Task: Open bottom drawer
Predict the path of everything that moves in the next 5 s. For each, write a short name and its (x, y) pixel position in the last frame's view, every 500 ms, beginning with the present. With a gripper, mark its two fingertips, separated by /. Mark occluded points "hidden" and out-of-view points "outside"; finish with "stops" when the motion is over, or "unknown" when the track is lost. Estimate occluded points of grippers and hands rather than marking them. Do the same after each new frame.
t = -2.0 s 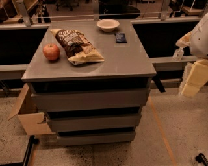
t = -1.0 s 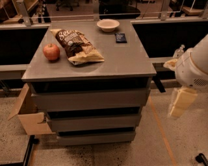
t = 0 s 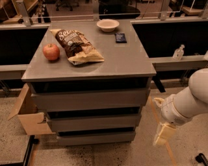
robot gripper with yellow fingers: (154, 99)/(155, 145) (148, 112)/(148, 156) (140, 126)/(138, 163) (133, 137)/(130, 165) (129, 141)/(126, 165) (126, 143)/(123, 165) (124, 141)/(120, 165) (121, 142)/(117, 165) (120, 141)/(116, 165) (117, 138)/(116, 165) (115, 135)/(114, 164)

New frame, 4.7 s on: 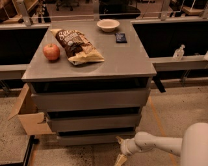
robot gripper with yellow fingers: (116, 137)/(115, 165) (114, 134)/(114, 163) (111, 131)/(112, 160) (110, 129)/(110, 156) (110, 128)/(108, 154) (109, 129)/(107, 153) (108, 129)/(105, 149) (107, 130)/(104, 144) (105, 134)/(104, 144) (105, 136)/(104, 145) (105, 138)/(105, 147)

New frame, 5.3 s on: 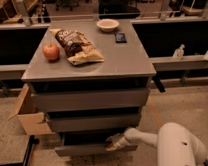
gray drawer: (96, 143) (96, 144) (96, 144) (96, 145) (96, 146) (96, 147) (97, 148) (97, 150) (97, 151) (97, 153) (97, 154)
robot gripper with yellow fingers: (106, 140)/(105, 149) (107, 143)/(107, 151) (108, 144)/(108, 152) (108, 146)/(108, 154) (108, 148)/(108, 156) (108, 150)/(108, 157) (109, 154)/(108, 161) (109, 157)/(108, 165) (109, 160)/(108, 165) (109, 163)/(109, 165) (109, 165)/(109, 165)

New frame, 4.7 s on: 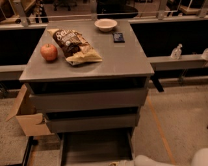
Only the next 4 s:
robot gripper with yellow fingers: (109, 164)/(109, 165) (109, 165)/(109, 165) (109, 165)/(109, 165) (110, 165)/(109, 165) (110, 165)/(110, 165) (111, 162)/(110, 165) (112, 158)/(110, 165) (116, 157)/(114, 165) (124, 156)/(122, 165)

